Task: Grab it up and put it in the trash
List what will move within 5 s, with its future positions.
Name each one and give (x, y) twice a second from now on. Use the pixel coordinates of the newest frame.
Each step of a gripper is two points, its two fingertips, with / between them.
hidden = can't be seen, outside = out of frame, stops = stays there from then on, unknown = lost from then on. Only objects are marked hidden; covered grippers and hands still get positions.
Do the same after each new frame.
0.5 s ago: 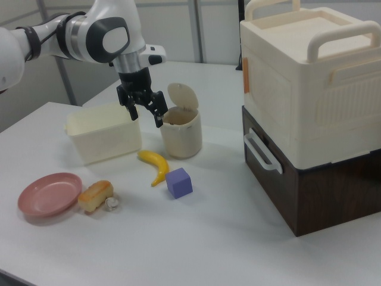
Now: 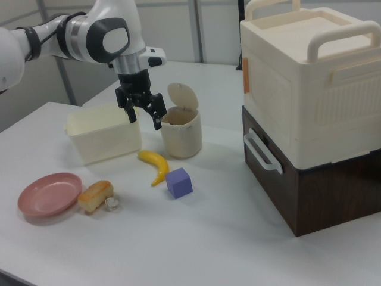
crumpled white paper ball: (112, 204) (112, 204) (112, 204) (112, 204) (112, 204) (114, 196) (117, 179) (121, 162) hidden hidden hidden
gripper: (159, 128)/(136, 122) (159, 129)/(136, 123) (142, 161)/(118, 155) (125, 186)/(103, 181) (124, 197)/(103, 192) (123, 202)/(103, 197) (120, 209)/(110, 207) (124, 184)/(118, 183) (147, 119)/(141, 119) (175, 108)/(168, 107) (185, 101)/(165, 96)

